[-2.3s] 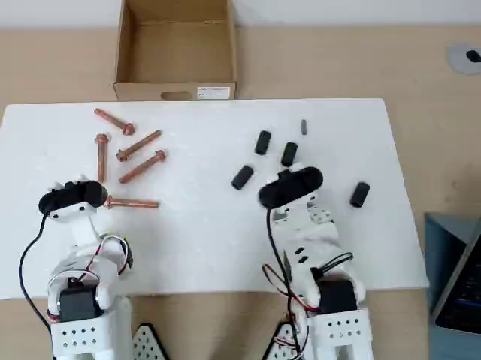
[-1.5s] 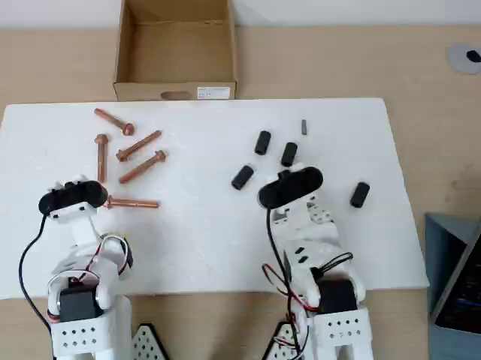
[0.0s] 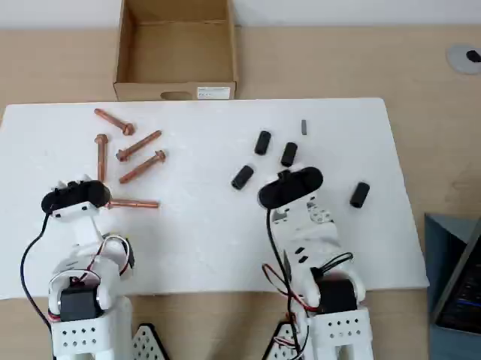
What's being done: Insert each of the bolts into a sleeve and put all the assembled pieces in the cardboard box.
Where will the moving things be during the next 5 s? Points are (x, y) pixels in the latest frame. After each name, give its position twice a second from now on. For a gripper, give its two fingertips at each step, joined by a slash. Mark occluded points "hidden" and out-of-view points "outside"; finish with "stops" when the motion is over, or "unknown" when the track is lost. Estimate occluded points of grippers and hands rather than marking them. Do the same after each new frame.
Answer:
black sleeve: (289, 154) (289, 154) (289, 154) (289, 154) (289, 154) (289, 154) (289, 154) (289, 154) (286, 154) (286, 144) (294, 136)
left gripper: (98, 213)/(105, 213) (99, 204)/(106, 204) (97, 196)/(104, 196) (84, 182)/(91, 182) (84, 180)/(95, 180) (86, 182)/(108, 182) (86, 183)/(112, 183) (87, 183)/(112, 183) (87, 184)/(113, 184) (87, 184)/(113, 184) (84, 170)/(109, 170)
right gripper: (284, 187)/(292, 185) (283, 183)/(302, 180) (286, 176)/(316, 173) (291, 149)/(322, 146) (288, 142)/(317, 141) (284, 145)/(309, 145) (282, 147)/(305, 149) (280, 150)/(301, 152) (279, 151)/(295, 152) (279, 141)/(295, 142) (286, 134)/(302, 135)

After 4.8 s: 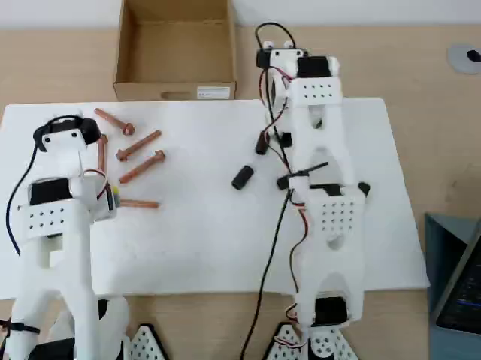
black sleeve: (286, 138) (305, 134) (325, 150) (325, 150) (325, 150) (325, 150) (325, 150) (325, 150) hidden hidden hidden
copper bolt: (101, 157) (101, 157) (101, 157) (101, 157) (99, 157) (99, 160) (100, 164) (100, 168) (102, 158) (105, 145) (116, 150)
left gripper: (87, 184)/(113, 184) (80, 150)/(104, 148) (84, 154)/(107, 142) (87, 148)/(107, 144) (91, 147)/(107, 144) (93, 149)/(107, 146) (94, 153)/(106, 151) (95, 157)/(105, 155) (97, 146)/(107, 144) (98, 132)/(109, 130) (108, 134)/(120, 130)
right gripper: (279, 135)/(295, 136) (298, 132)/(314, 133) (317, 148)/(334, 149) (317, 148)/(334, 149) (317, 148)/(334, 149) (317, 148)/(334, 149) (317, 148)/(334, 149) (317, 148)/(334, 149) (318, 146)/(335, 147) (319, 143)/(337, 144) (318, 150)/(337, 150)

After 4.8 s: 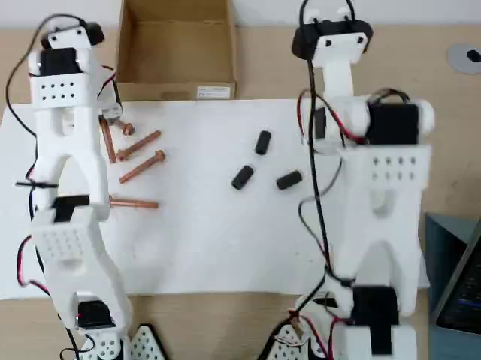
black sleeve: hidden hidden (320, 176) hidden (219, 216) (218, 216) (215, 217) (217, 218) (218, 219) (220, 220) hidden
copper bolt: (107, 137) (129, 171) (140, 188) (141, 177) (168, 183) (190, 193) (198, 198) (205, 205) (212, 212) (219, 220) (262, 190)
left gripper: (99, 123)/(110, 121) (122, 150)/(135, 145) (131, 171)/(145, 165) (124, 169)/(138, 162) (144, 173)/(160, 164) (166, 180)/(183, 172) (178, 184)/(195, 178) (175, 184)/(195, 180) (172, 183)/(194, 182) (168, 182)/(194, 184) (124, 192)/(134, 193)
right gripper: (319, 141)/(337, 142) (317, 163)/(336, 161) (310, 180)/(330, 177) (266, 192)/(284, 185) (224, 213)/(239, 201) (212, 224)/(226, 211) (210, 225)/(224, 211) (211, 226)/(225, 212) (212, 226)/(226, 213) (213, 227)/(227, 213) (254, 199)/(271, 189)

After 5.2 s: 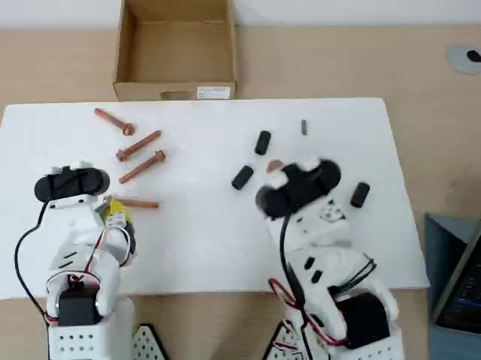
black sleeve: hidden (262, 106) (233, 40) hidden hidden hidden hidden hidden (222, 78) stops
copper bolt: (280, 178) hidden (232, 35) hidden hidden hidden hidden hidden (222, 73) stops
left gripper: (107, 198)/(113, 199) (104, 215)/(112, 215) stops
right gripper: (271, 187)/(289, 179) (252, 110)/(271, 103) (221, 47)/(239, 40) (210, 57)/(225, 49) (204, 68)/(220, 60) (202, 68)/(225, 56) (207, 66)/(231, 55) (224, 75)/(248, 66) (246, 102)/(271, 98) (253, 131)/(277, 130) (253, 140)/(274, 140)

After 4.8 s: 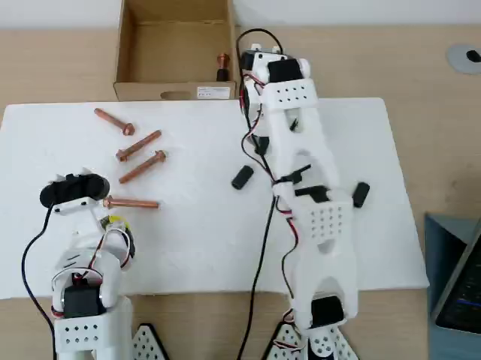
black sleeve: (262, 142) (261, 143) (260, 138) (257, 112) (263, 99) hidden hidden (327, 207) (327, 212) stops
left gripper: (104, 215)/(112, 215) (104, 215)/(112, 215) (104, 215)/(112, 215) (104, 215)/(112, 215) (103, 212)/(111, 212) (95, 195)/(104, 194) (107, 177)/(117, 178) (128, 161)/(141, 167) (140, 151)/(156, 162) (142, 150)/(155, 160) (144, 150)/(155, 158)
right gripper: (253, 139)/(276, 139) (253, 141)/(271, 142) (252, 135)/(268, 136) (249, 110)/(266, 110) (263, 108)/(281, 108) (304, 159)/(323, 161) (319, 194)/(338, 196) (317, 210)/(336, 212) (316, 214)/(337, 216) stops

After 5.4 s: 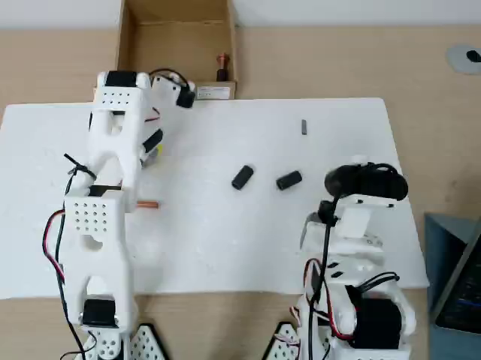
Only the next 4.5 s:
black sleeve: (328, 212) (328, 212) (326, 211) (316, 205) hidden (235, 214) (212, 229) stops
copper bolt: hidden hidden (127, 190) (127, 202) (133, 193) (149, 194) (174, 201) (175, 203) (174, 202) (190, 216)
left gripper: (145, 149)/(154, 156) (138, 159)/(149, 166) (132, 172)/(145, 178) (126, 191)/(143, 194) (122, 183)/(137, 178) (132, 187)/(148, 179) (154, 194)/(173, 184) (155, 194)/(174, 185) (156, 193)/(173, 185) (173, 209)/(191, 203)
right gripper: (317, 214)/(337, 216) (317, 213)/(338, 215) (315, 212)/(336, 213) (302, 206)/(322, 205) (271, 201)/(290, 195) (229, 222)/(244, 209) (206, 237)/(219, 222) stops

